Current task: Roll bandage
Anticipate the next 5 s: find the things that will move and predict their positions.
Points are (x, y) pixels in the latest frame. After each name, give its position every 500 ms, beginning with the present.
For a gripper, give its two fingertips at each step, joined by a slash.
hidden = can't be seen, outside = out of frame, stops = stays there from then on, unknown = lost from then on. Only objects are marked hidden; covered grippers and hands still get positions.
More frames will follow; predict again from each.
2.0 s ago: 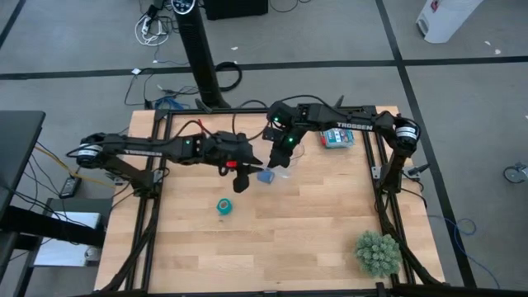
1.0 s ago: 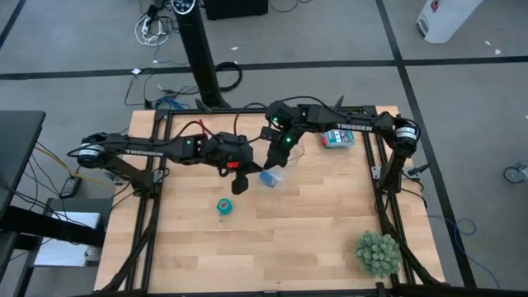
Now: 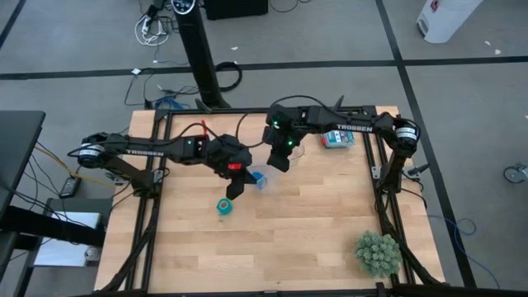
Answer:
blue bandage roll: (258, 180) (246, 214) (246, 210) (247, 206) (248, 203) (251, 200) (252, 200) (255, 198) (257, 199) (257, 191) (257, 184)
clear plastic bag: (265, 179) (255, 201) (255, 199) (256, 196) (257, 194) (259, 191) (259, 190) (262, 189) (262, 189) (260, 184) (258, 178)
robot's right gripper: (269, 163)/(269, 162) (268, 165)/(269, 163) (267, 173)/(267, 171) (262, 189)/(262, 187) (258, 182)/(258, 180) (258, 174)/(258, 172) (253, 167)/(253, 160) (254, 171)/(255, 165) (257, 165)/(257, 165) (257, 161)/(257, 161) (258, 168)/(258, 168)

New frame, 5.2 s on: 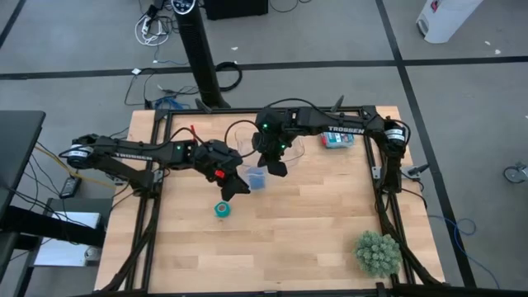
green bandage roll: (222, 210) (222, 210) (222, 210) (222, 210) (223, 210) (224, 207) (227, 199) (240, 174) (253, 151) stops
robot's left gripper: (248, 188)/(250, 193) (229, 211)/(229, 215) (222, 212)/(222, 219) (222, 209)/(222, 218) (221, 207)/(221, 216) (223, 209)/(223, 218) (227, 209)/(227, 210) (242, 168)/(242, 169) (255, 154)/(256, 155) stops

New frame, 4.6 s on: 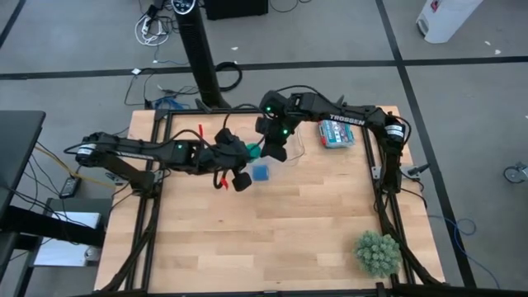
blue bandage roll: (260, 172) (262, 180) (261, 173) (282, 177) (283, 175) (283, 174) (278, 175) (273, 177) (270, 175) (267, 171) (264, 165)
green bandage roll: (252, 152) (253, 148) (255, 152) (261, 165) (263, 168) (264, 170) (262, 165) (260, 159) (260, 163) (260, 166) (259, 154)
clear plastic bag: (262, 168) (263, 174) (263, 169) (281, 172) (282, 171) (282, 170) (280, 171) (278, 172) (274, 170) (270, 167) (267, 161)
robot's left gripper: (253, 156)/(254, 157) (255, 151)/(255, 152) (256, 156)/(257, 158) (261, 170)/(261, 172) (265, 175)/(266, 177) (267, 175)/(267, 176) (268, 170)/(269, 171) (262, 161)/(262, 162) (264, 167)/(264, 169) (261, 170)/(262, 172) (261, 157)/(262, 158)
robot's right gripper: (262, 157)/(262, 157) (262, 161)/(262, 161) (261, 159)/(261, 159) (268, 165)/(268, 165) (272, 170)/(272, 170) (271, 172)/(271, 172) (267, 162)/(267, 162) (268, 164)/(268, 164) (267, 163)/(267, 163) (263, 163)/(263, 163) (267, 170)/(267, 170)

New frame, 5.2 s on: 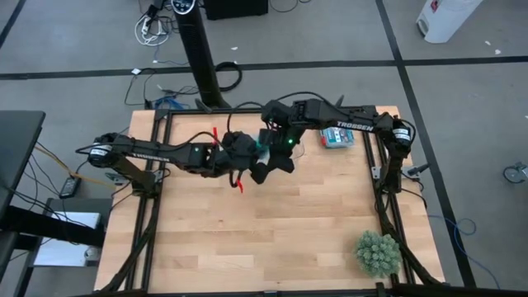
blue bandage roll: (263, 163) (268, 158) (273, 154) stops
green bandage roll: (258, 149) (257, 147) (256, 144) (253, 141) (250, 139) (249, 140) (250, 141) (251, 142) (250, 142) (252, 146) (252, 148)
clear plastic bag: (266, 159) (269, 155) (273, 151) stops
robot's left gripper: (261, 148)/(262, 149) (266, 153)/(267, 154) (257, 141)/(258, 143) (256, 142)/(257, 143) (252, 139)/(253, 140) (251, 140)/(253, 141) (252, 142)/(254, 143) (252, 142)/(254, 143) (252, 142)/(253, 142) (253, 145)/(255, 146) (254, 147)/(255, 148)
robot's right gripper: (268, 172)/(268, 172) (279, 158)/(279, 158) (272, 131)/(272, 131) (265, 138)/(264, 128) (264, 134)/(263, 129) (266, 133)/(265, 131) (264, 139)/(263, 129) (269, 135)/(269, 135) (268, 123)/(268, 123) (269, 140)/(269, 134) (270, 142)/(269, 133)

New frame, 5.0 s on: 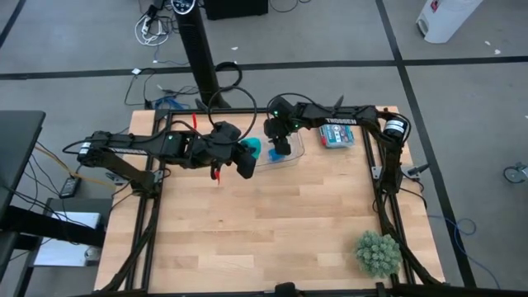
blue bandage roll: (276, 153) (276, 152) (278, 152) (281, 151) (279, 146) (278, 185) (273, 187) (270, 188) (273, 192) (282, 197) (284, 195)
green bandage roll: (252, 148) (250, 148) (250, 148) (250, 145) (252, 133) (259, 133) (262, 156) (264, 167) (262, 174) stops
clear plastic bag: (275, 148) (274, 147) (275, 147) (278, 145) (279, 142) (276, 178) (273, 182) (270, 181) (272, 186) (279, 190) (281, 190)
robot's left gripper: (254, 147)/(255, 148) (253, 148)/(254, 149) (253, 148)/(254, 149) (252, 147)/(254, 148) (254, 131)/(255, 132) (261, 131)/(262, 132) (265, 159)/(266, 160) (269, 161)/(269, 162) (263, 177)/(264, 178) (259, 180)/(260, 181) (266, 171)/(266, 172)
robot's right gripper: (270, 142)/(269, 133) (268, 137)/(267, 129) (273, 138)/(273, 137) (275, 129)/(275, 129) (291, 136)/(291, 136) (281, 168)/(281, 168) (274, 180)/(274, 180) (269, 172)/(269, 172) (268, 174)/(268, 174) (269, 180)/(269, 180) (268, 181)/(268, 181)

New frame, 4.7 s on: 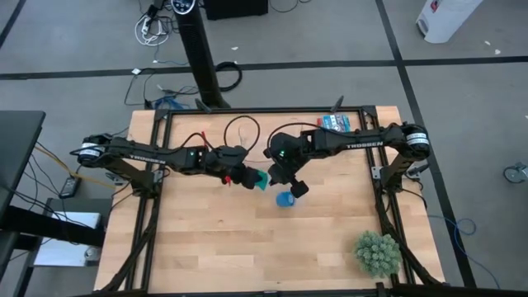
blue bandage roll: (285, 199) (283, 193) (280, 187) (278, 184) (277, 184) (276, 183) (272, 179) (267, 175) (274, 183) (277, 179) (272, 171)
green bandage roll: (259, 179) (259, 173) (259, 167) (260, 163) (261, 162) (262, 162) (264, 162) (267, 162) (267, 171) stops
clear plastic bag: (281, 192) (280, 188) (279, 183) (278, 180) (277, 179) (276, 179) (273, 174) (269, 170) (275, 178) (277, 176) (274, 168)
robot's left gripper: (260, 179)/(261, 179) (264, 165)/(265, 166) (261, 161)/(261, 162) (261, 162)/(262, 163) (263, 161)/(264, 162) (264, 161)/(265, 162) (267, 164)/(268, 165) (270, 162)/(271, 164) (270, 172)/(271, 174) (269, 177)/(270, 178) (273, 174)/(274, 175)
robot's right gripper: (271, 185)/(271, 185) (267, 177)/(267, 177) (279, 188)/(277, 183) (282, 179)/(280, 172) (284, 172)/(282, 165) (284, 172)/(282, 165) (283, 175)/(283, 174) (272, 164)/(272, 164) (272, 173)/(272, 173) (271, 174)/(271, 174) (272, 167)/(272, 167)

